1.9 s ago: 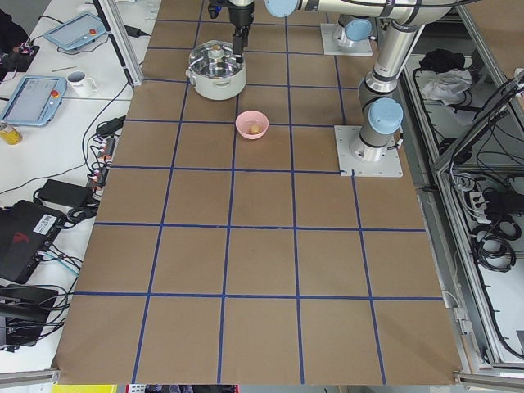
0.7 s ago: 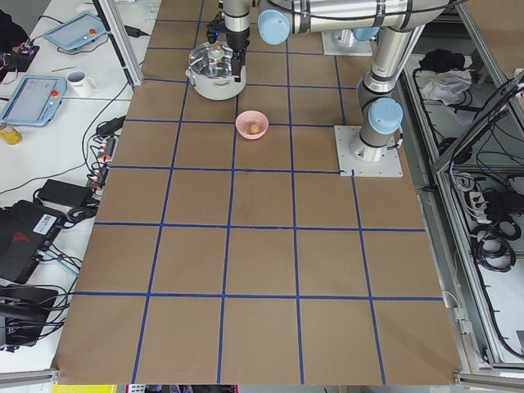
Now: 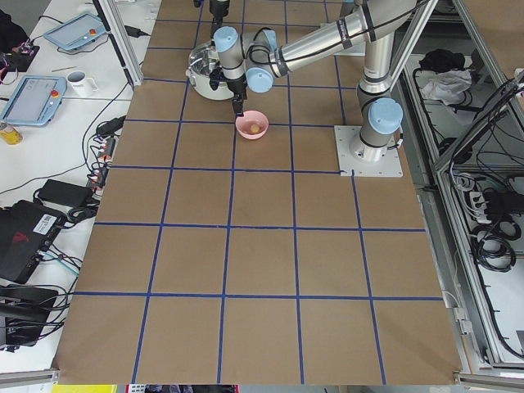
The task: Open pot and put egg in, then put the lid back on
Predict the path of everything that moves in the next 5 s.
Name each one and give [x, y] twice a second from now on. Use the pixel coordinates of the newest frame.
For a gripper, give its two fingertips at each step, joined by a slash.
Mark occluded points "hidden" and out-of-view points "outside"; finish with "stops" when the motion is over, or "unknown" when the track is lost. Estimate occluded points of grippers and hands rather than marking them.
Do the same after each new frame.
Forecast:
brown egg: [255, 129] [255, 129] [255, 129] [255, 129] [255, 129] [254, 126] [250, 119] [238, 95] hidden hidden hidden
glass pot lid: [216, 59] [216, 59] [216, 59] [216, 59] [216, 59] [216, 53] [217, 31] [224, 2] hidden hidden hidden
left gripper: [215, 38]/[215, 34] [215, 46]/[215, 41] [215, 53]/[215, 47] [215, 56]/[215, 51] [215, 56]/[215, 51] [215, 49]/[215, 45] [216, 27]/[216, 24] outside outside outside outside
right gripper: [240, 117]/[240, 111] [245, 123]/[245, 118] [250, 130]/[250, 124] [253, 133]/[253, 127] [253, 133]/[254, 127] [252, 131]/[253, 125] [249, 124]/[249, 118] [237, 99]/[237, 94] [230, 90]/[230, 85] [223, 81]/[223, 76] [216, 73]/[216, 68]

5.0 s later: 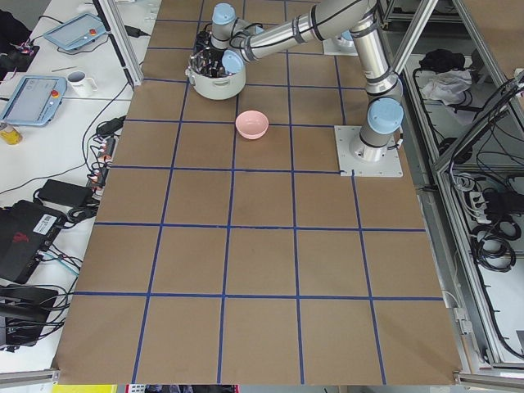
glass pot lid: hidden hidden hidden hidden [229, 3] [225, 17] [222, 32] [219, 48] [218, 53] [217, 55] [217, 57]
left gripper: outside outside outside outside outside [226, 11]/[226, 8] [223, 27]/[223, 24] [221, 44]/[221, 40] [219, 49]/[219, 46] [218, 51]/[218, 48] [217, 53]/[217, 50]
right gripper: [216, 73]/[216, 68] [216, 74]/[216, 69] [223, 63]/[223, 57] [229, 51]/[229, 46] [240, 40]/[240, 36] [253, 38]/[253, 33] [251, 48]/[251, 43] [249, 59]/[249, 54] [248, 62]/[248, 57] stops

